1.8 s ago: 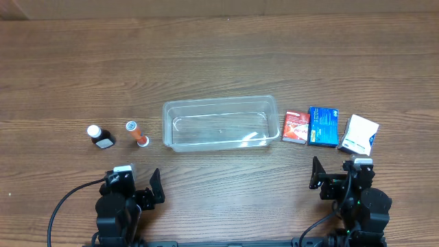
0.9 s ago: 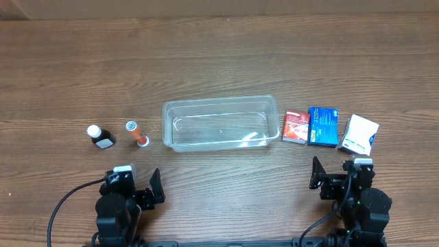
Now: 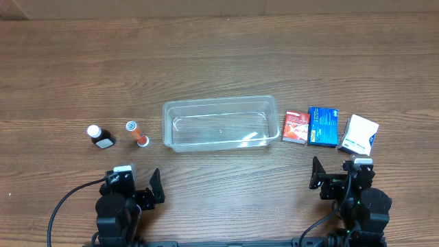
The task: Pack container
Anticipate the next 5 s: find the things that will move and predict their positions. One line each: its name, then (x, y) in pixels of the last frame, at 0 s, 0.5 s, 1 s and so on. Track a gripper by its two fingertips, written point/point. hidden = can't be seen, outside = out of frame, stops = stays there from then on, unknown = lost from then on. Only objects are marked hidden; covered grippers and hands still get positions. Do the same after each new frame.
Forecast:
white medicine box: (359, 134) (359, 134) (359, 134) (359, 134) (359, 134) (359, 134) (359, 134) (359, 135) (359, 136) (358, 137) (358, 124)
robot's right gripper: (315, 158)/(350, 159) (315, 158)/(350, 159) (315, 158)/(350, 159) (315, 158)/(350, 159) (315, 158)/(350, 159) (315, 158)/(350, 159) (326, 157)/(363, 162) (302, 151)/(334, 142) (336, 103)/(373, 114) (353, 121)/(383, 142) (344, 134)/(366, 147)

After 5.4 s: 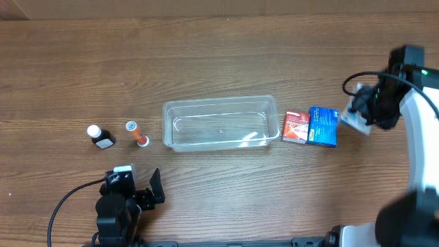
white medicine box: (359, 113) (266, 111) (249, 122) stops
blue medicine box: (323, 126) (323, 126) (323, 126) (323, 126) (323, 127) (325, 125) (286, 115) (218, 112) (219, 122) stops
robot's right gripper: (349, 109)/(369, 118) (240, 116)/(259, 114) (244, 127)/(269, 126) (259, 97)/(288, 98) (318, 110)/(349, 122) (310, 130)/(334, 138) (296, 107)/(323, 110) (207, 121)/(231, 119) (209, 127)/(232, 127) (209, 120)/(240, 120) (313, 78)/(349, 96)

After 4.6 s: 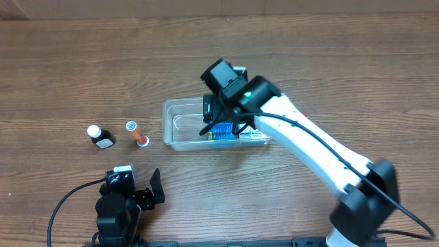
red medicine box: (294, 127) (294, 127) (294, 127) (294, 127) (294, 127) (294, 127) (305, 135) (290, 102) (255, 110) (219, 118) (184, 126)
robot's right gripper: (212, 110)/(247, 110) (309, 94)/(343, 109) (285, 124)/(315, 132) (298, 127)/(328, 137) (287, 118)/(317, 124) (283, 123)/(311, 129) (294, 131)/(316, 138) (274, 99)/(297, 102) (185, 125)/(205, 121) (179, 125)/(203, 122) (183, 122)/(204, 118)

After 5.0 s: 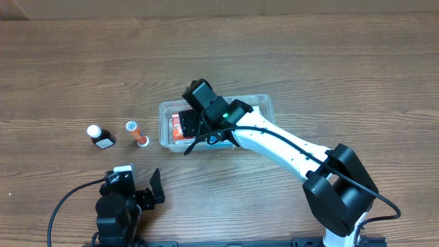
robot's left gripper: (123, 176)/(157, 171) (123, 176)/(157, 171) (123, 176)/(157, 171) (123, 176)/(157, 171) (123, 176)/(157, 171) (123, 176)/(157, 171) (123, 176)/(157, 171) (123, 176)/(157, 171) (130, 167)/(162, 164) (75, 120)/(117, 107) (84, 138)/(111, 123)
robot's right gripper: (183, 122)/(204, 118) (334, 56)/(373, 74) (349, 61)/(384, 83) stops

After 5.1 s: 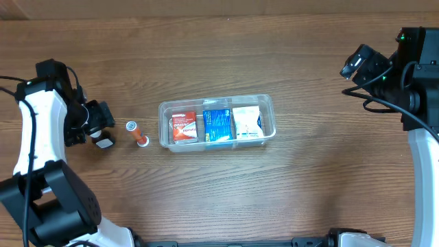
dark bottle with white cap: (101, 137) (101, 137) (101, 137) (142, 120) (184, 102) (202, 104) (202, 116) (202, 121) (203, 119) stops
robot's left gripper: (87, 140)/(113, 125) (93, 138)/(104, 132) (90, 135)/(105, 128) (96, 131)/(103, 127) (162, 73)/(171, 75) (193, 96)/(200, 99) (195, 102)/(199, 109) (199, 107)/(202, 113) (200, 106)/(204, 112) (198, 98)/(208, 110) (113, 111)/(126, 108)

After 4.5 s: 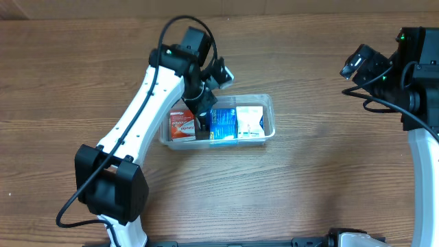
orange tube with white cap: hidden hidden hidden (137, 134) (137, 134) (134, 127) (178, 119) (199, 124) (199, 127) (203, 127) (204, 128)
robot's left gripper: (198, 98)/(208, 110) (113, 111)/(126, 108) (114, 137)/(131, 132) (112, 135)/(133, 129) (122, 128)/(140, 124) (136, 130)/(143, 129) (173, 114)/(181, 116) (197, 113)/(204, 116) (198, 118)/(205, 121) (203, 118)/(210, 121) (203, 116)/(210, 119)

